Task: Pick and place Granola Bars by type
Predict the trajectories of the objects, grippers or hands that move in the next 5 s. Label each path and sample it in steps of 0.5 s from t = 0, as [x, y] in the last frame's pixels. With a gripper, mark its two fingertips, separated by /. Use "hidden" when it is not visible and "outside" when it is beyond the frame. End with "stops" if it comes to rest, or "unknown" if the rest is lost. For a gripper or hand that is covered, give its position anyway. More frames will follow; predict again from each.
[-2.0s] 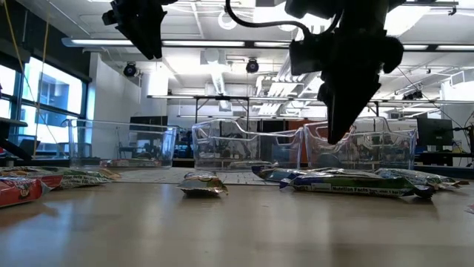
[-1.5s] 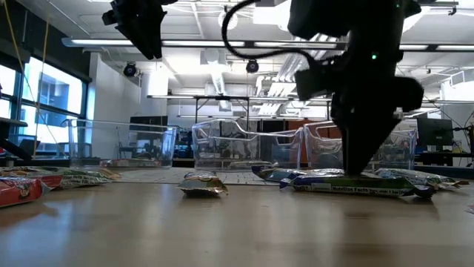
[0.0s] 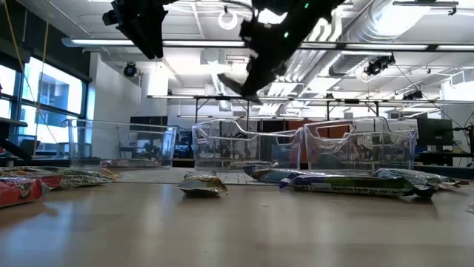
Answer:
yellow and silver granola bar: [238, 88] [240, 133] [241, 142] [237, 160] [236, 164] stops
yellow and silver granola bar: [419, 179] [419, 179] [419, 179] [419, 179] [419, 179] [419, 179] [412, 178] [403, 177] [403, 177] [398, 177] [391, 176]
robot's right gripper: [243, 95]/[245, 95] [240, 134]/[243, 133] [242, 145]/[244, 143] [240, 141]/[243, 137] [265, 71]/[261, 73] [386, 112]/[384, 117] [418, 173]/[425, 169] [384, 165]/[391, 165] [381, 164]/[392, 163] [379, 165]/[392, 163] [368, 175]/[381, 172]

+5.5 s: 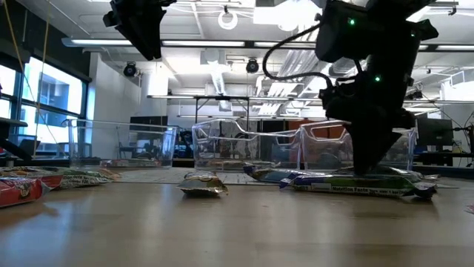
yellow and silver granola bar: [384, 176] [270, 110] [254, 125] [260, 154] [261, 162] stops
robot's left gripper: [152, 60]/[159, 59] [153, 60]/[160, 59] [153, 60]/[160, 59] [153, 60]/[160, 59] [153, 60]/[160, 59] [153, 61]/[159, 59] [151, 61]/[158, 59] [118, 62]/[125, 54] [55, 107]/[64, 107] [23, 107]/[19, 112] [54, 104]/[55, 101]
robot's right gripper: [357, 173]/[361, 172] [259, 99]/[261, 101] [248, 118]/[250, 118] [253, 137]/[256, 137] [234, 98]/[237, 101] [217, 84]/[210, 90] [212, 120]/[202, 122] [200, 128]/[196, 125] [210, 139]/[207, 133] [260, 91]/[253, 91] [302, 76]/[296, 78]

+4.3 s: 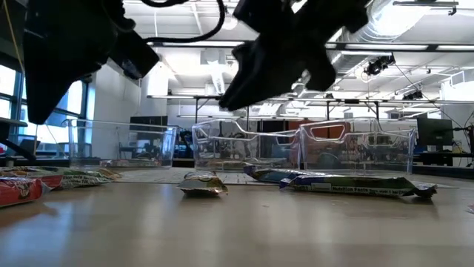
yellow and silver granola bar: [65, 177] [65, 177] [65, 177] [65, 177] [65, 177] [65, 177] [65, 177] [65, 177] [53, 171] [49, 171] [70, 165]
red granola bar: [19, 191] [19, 191] [19, 191] [19, 191] [19, 191] [19, 191] [19, 191] [19, 191] [21, 191] [21, 191] [30, 193]
robot's left gripper: [36, 123]/[34, 124] [17, 100]/[13, 102] [88, 108]/[95, 106] [34, 70]/[36, 71] [22, 63]/[27, 62] [59, 110]/[69, 98] [64, 160]/[73, 154] [95, 162]/[105, 160] [85, 184]/[96, 184] [87, 186]/[89, 185] [125, 153]/[126, 152]
robot's right gripper: [229, 107]/[223, 104] [302, 88]/[294, 89] [308, 59]/[301, 63] [310, 61]/[303, 66] [310, 60]/[303, 65] [309, 58]/[302, 64] [308, 56]/[301, 62] [309, 57]/[301, 62] [309, 57]/[301, 62] [307, 57]/[300, 62] [297, 56]/[293, 60]

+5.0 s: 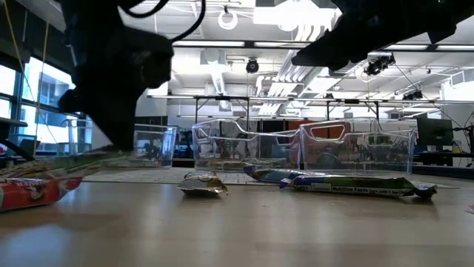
yellow and silver granola bar: [70, 165] [126, 157] [217, 136] [233, 108] [227, 127] [222, 150] [223, 157] stops
robot's left gripper: [125, 153]/[126, 152] [165, 126]/[165, 126] [231, 99]/[231, 99] [246, 68]/[246, 68] [234, 115]/[234, 115] [233, 136]/[233, 136] [246, 120]/[253, 118] [239, 48]/[245, 41] [220, 30]/[225, 24] [212, 23]/[218, 17] outside
robot's right gripper: [297, 56]/[293, 60] [300, 51]/[295, 57] [301, 52]/[295, 57] [305, 62]/[299, 67] [307, 67]/[302, 72] [307, 67]/[301, 72] [307, 65]/[301, 69] [271, 63]/[261, 66] [219, 93]/[203, 92] [215, 153]/[199, 148] [218, 153]/[199, 148]

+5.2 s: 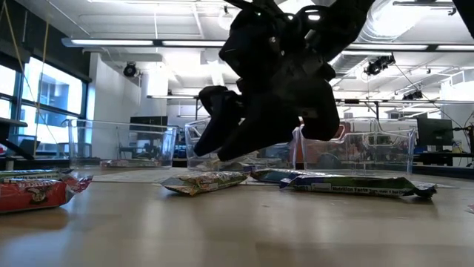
yellow Chewy granola bar: [204, 182] [204, 182] [201, 182] [190, 182] [197, 180] [204, 178] [203, 175] [196, 135] [223, 89] [239, 94] [241, 127]
robot's left gripper: outside outside [112, 52]/[124, 51] [114, 51]/[126, 51] [116, 52]/[128, 51] [114, 53]/[126, 52] [114, 53]/[126, 52] [111, 54]/[124, 53] [111, 55]/[123, 53] [115, 55]/[128, 52] [115, 55]/[128, 52]
robot's right gripper: [220, 155]/[200, 150] [219, 158]/[201, 153] [217, 191]/[196, 180] [203, 165]/[186, 156] [184, 169]/[171, 160] [202, 180]/[184, 172] [198, 175]/[184, 169] [186, 126]/[182, 124] [211, 82]/[211, 82] [236, 107]/[237, 108] [238, 134]/[240, 133]

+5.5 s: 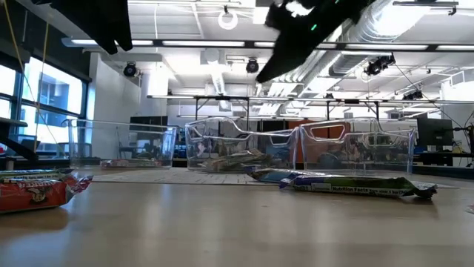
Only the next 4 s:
blue granola bar: [28, 177] [28, 177] [28, 177] [28, 177] [28, 177] [28, 177] [28, 177] [53, 164] [85, 149]
robot's left gripper: [116, 54]/[129, 52] [45, 70]/[62, 70] [13, 110]/[33, 98] [27, 112]/[40, 100] outside/[8, 132] outside/[8, 135] outside/[12, 195] [3, 192]/[25, 195] [85, 156]/[96, 155]
robot's right gripper: [257, 81]/[258, 82] [301, 94]/[299, 96] [299, 100]/[297, 102] [299, 99]/[297, 101] [298, 97]/[295, 99] [297, 96]/[294, 98] [296, 94]/[293, 97] [295, 89]/[292, 92] [252, 77]/[252, 86]

